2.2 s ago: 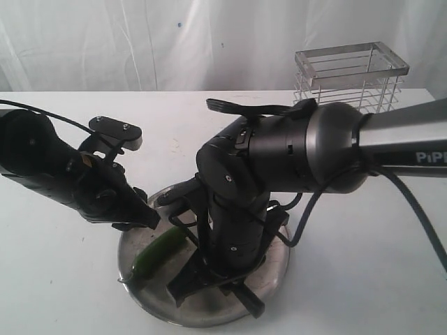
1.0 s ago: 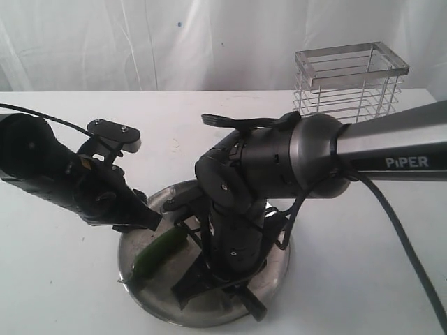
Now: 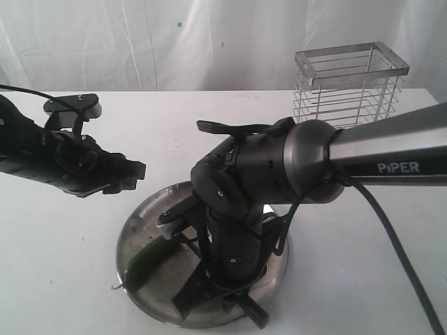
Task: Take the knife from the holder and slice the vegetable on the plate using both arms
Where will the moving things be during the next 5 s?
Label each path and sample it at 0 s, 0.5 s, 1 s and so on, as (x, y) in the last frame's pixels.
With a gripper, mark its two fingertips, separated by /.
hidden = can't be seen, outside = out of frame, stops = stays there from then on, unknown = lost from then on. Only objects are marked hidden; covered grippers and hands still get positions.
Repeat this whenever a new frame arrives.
robot's left gripper: (106, 182)/(136, 177) (106, 183)/(136, 178) (106, 183)/(136, 179) (116, 186)/(145, 181) (124, 204)/(153, 200) (134, 206)/(163, 203) (127, 203)/(156, 199) (126, 201)/(148, 199) (137, 204)/(139, 204) (139, 181)/(141, 181) (163, 205)/(164, 205)
robot's right gripper: (229, 304)/(239, 295) (221, 288)/(231, 279) (219, 298)/(229, 289) (221, 309)/(231, 300) stops

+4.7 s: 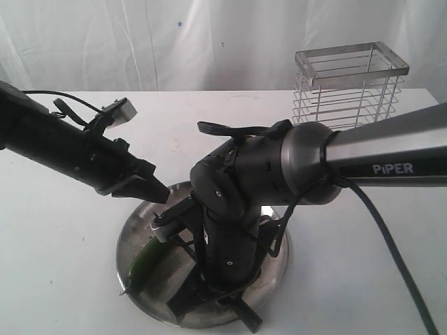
robot's left gripper: (162, 194)/(164, 194) (161, 206)/(163, 205) (159, 208)/(161, 208) (161, 226)/(163, 225) (167, 199)/(169, 199) (158, 235)/(160, 234) (161, 203)/(163, 202) (156, 224)/(158, 224) (152, 224)/(154, 223) (162, 245)/(164, 245) (166, 249)/(168, 249)
robot's right gripper: (221, 309)/(231, 300) (221, 309)/(231, 300) (221, 309)/(231, 300) (222, 310)/(231, 300) (221, 310)/(231, 300) (224, 312)/(234, 302) (225, 312)/(234, 303) (225, 312)/(235, 303) (222, 309)/(232, 300) (230, 313)/(239, 302) (231, 306)/(239, 296)

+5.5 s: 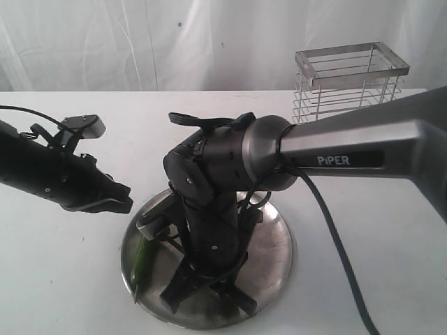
black knife: (208, 267) (231, 263) (239, 258) (242, 248) (235, 236) (203, 214) (203, 216) (180, 245) (187, 245) stops
green cucumber: (144, 260) (151, 264) (153, 265) (149, 262) (146, 260) stops
round steel plate: (207, 255) (207, 255) (205, 256) (195, 258) stops
robot's left gripper: (129, 205)/(131, 204) (131, 208)/(133, 208) (151, 270)/(153, 270) (153, 278)/(155, 278) (147, 236)/(149, 236) (134, 225)/(136, 225) (134, 225)/(137, 226) (135, 227)/(137, 227) (136, 226)/(138, 227) (131, 193)/(133, 193) (130, 189)/(133, 189)
robot's right gripper: (219, 298)/(227, 288) (246, 293)/(253, 282) (265, 283)/(270, 271) (271, 270)/(275, 258) (258, 258)/(264, 247) (206, 248)/(216, 243) (204, 250)/(214, 246) (199, 250)/(214, 244) (194, 199)/(211, 193) (263, 160)/(263, 160) (309, 94)/(309, 94)

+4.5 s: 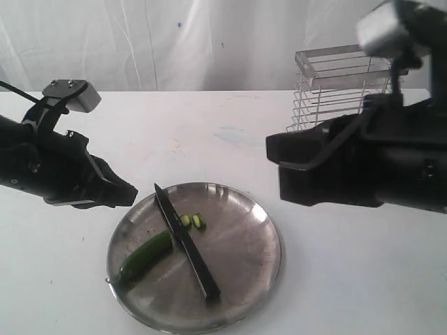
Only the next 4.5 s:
robot's left gripper: (131, 193)/(133, 193) (130, 189)/(133, 189) (130, 186)/(132, 187) (129, 183)/(132, 184) (129, 181)/(131, 181) (128, 177)/(130, 177) (115, 173)/(118, 174) outside outside outside
robot's right gripper: (263, 160)/(263, 160) (309, 94)/(309, 94) (409, 217)/(410, 217) (419, 262)/(419, 262) (421, 264)/(422, 264) stops

